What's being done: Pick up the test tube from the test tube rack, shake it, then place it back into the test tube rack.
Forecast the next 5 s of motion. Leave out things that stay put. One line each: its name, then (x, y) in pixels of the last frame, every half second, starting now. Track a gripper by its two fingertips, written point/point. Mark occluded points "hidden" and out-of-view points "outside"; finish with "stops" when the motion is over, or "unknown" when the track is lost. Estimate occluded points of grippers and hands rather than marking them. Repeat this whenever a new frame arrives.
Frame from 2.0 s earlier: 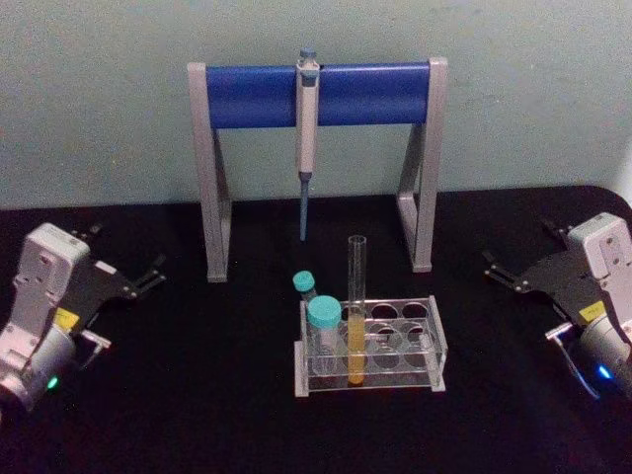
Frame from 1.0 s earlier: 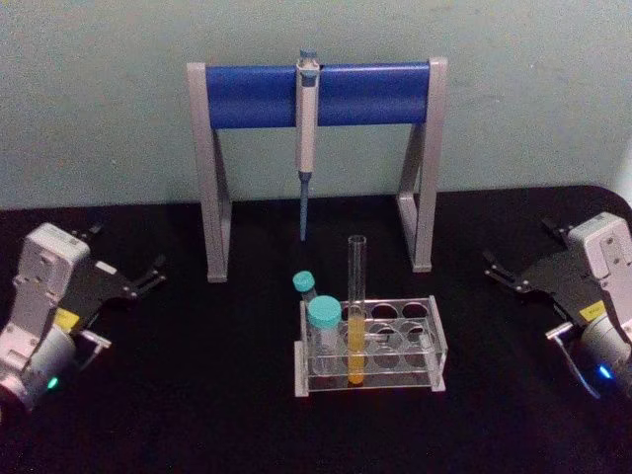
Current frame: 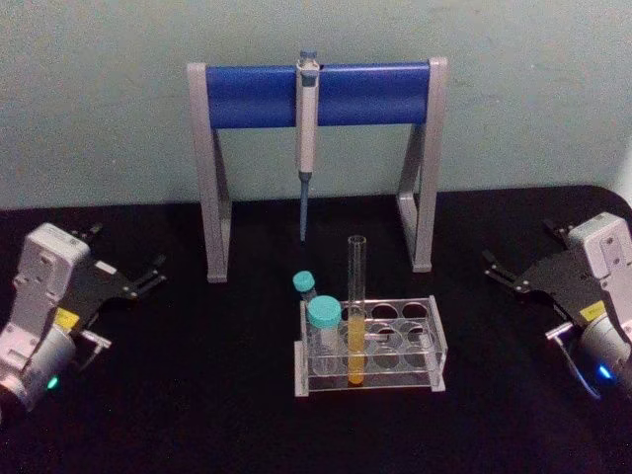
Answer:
robot's right gripper: (490, 253)/(547, 222) (490, 253)/(547, 222) (490, 253)/(547, 222) (477, 261)/(534, 229) (426, 280)/(477, 248) (386, 303)/(428, 267) (355, 298)/(393, 262) (340, 289)/(377, 254) (339, 289)/(376, 253) (344, 283)/(371, 257) (354, 275)/(364, 265)

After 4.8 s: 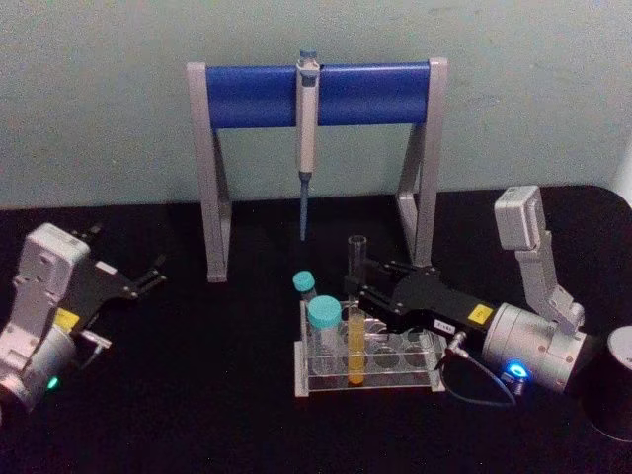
glass test tube with orange liquid: (357, 310) (361, 308) (362, 306) (362, 301) (362, 297) (369, 265) (370, 224) (380, 211) (395, 230) (391, 239) (373, 223)
robot's right gripper: (350, 277)/(366, 262) (355, 274)/(364, 266) (355, 274)/(364, 265) (352, 281)/(361, 271) (353, 278)/(362, 267) (365, 239)/(375, 227) (369, 191)/(379, 181) (372, 183)/(383, 173) (421, 195)/(433, 185) (379, 220)/(389, 209) (369, 190)/(380, 180)

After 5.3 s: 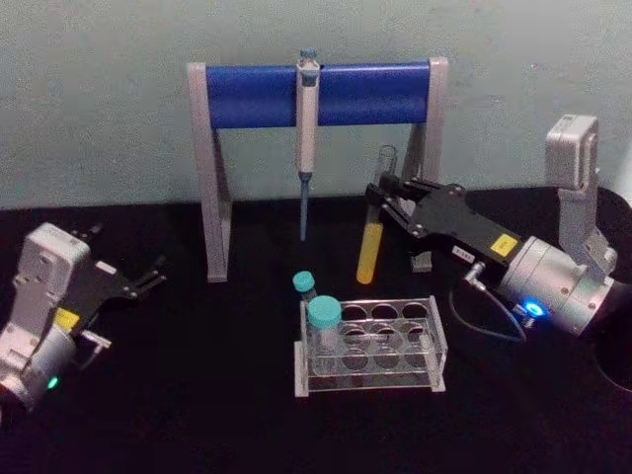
glass test tube with orange liquid: (376, 214) (415, 211) (397, 251) (380, 237) (385, 216) (404, 218) (415, 227) (374, 243) (376, 214) (385, 204) (385, 205)
robot's right gripper: (374, 186)/(385, 176) (413, 183)/(424, 174) (400, 225)/(411, 214) (372, 198)/(383, 188) (384, 184)/(395, 175) (390, 182)/(401, 173) (421, 204)/(432, 194) (373, 226)/(383, 215) (371, 180)/(381, 170) (386, 174)/(397, 165) (384, 175)/(395, 166)

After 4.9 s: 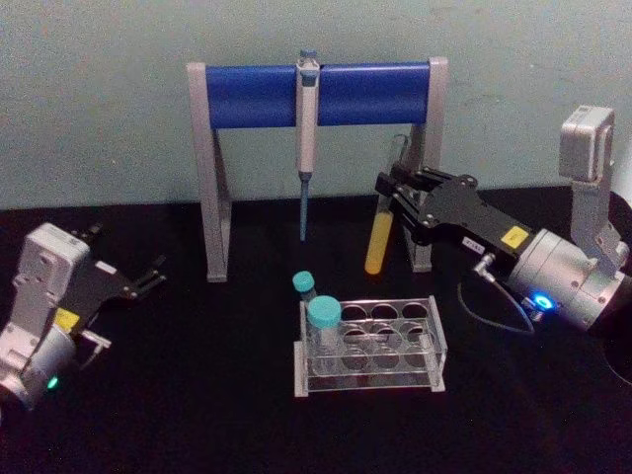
glass test tube with orange liquid: (386, 204) (383, 206) (387, 220) (383, 259) (374, 271) (368, 273) (364, 278) (360, 287) (360, 296) (357, 305) (355, 310)
robot's right gripper: (385, 175)/(396, 166) (382, 177)/(393, 168) (385, 191)/(395, 181) (382, 227)/(390, 215) (372, 242)/(380, 230) (365, 242)/(373, 231) (360, 250)/(368, 239) (355, 259)/(364, 248) (356, 266)/(364, 255) (350, 277)/(358, 266) (347, 284)/(356, 274)

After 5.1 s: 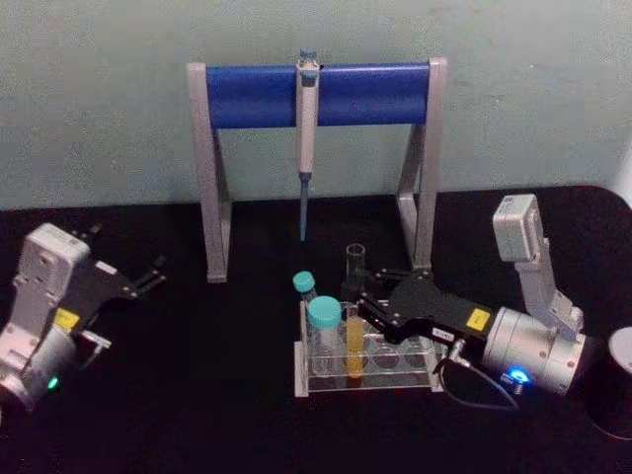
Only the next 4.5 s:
robot's right gripper: (347, 284)/(356, 274) (344, 289)/(358, 272) (336, 298)/(365, 261) (335, 298)/(368, 255) (378, 229)/(423, 188) (458, 228)/(517, 207) (460, 283)/(516, 268) (458, 294)/(514, 278) stops

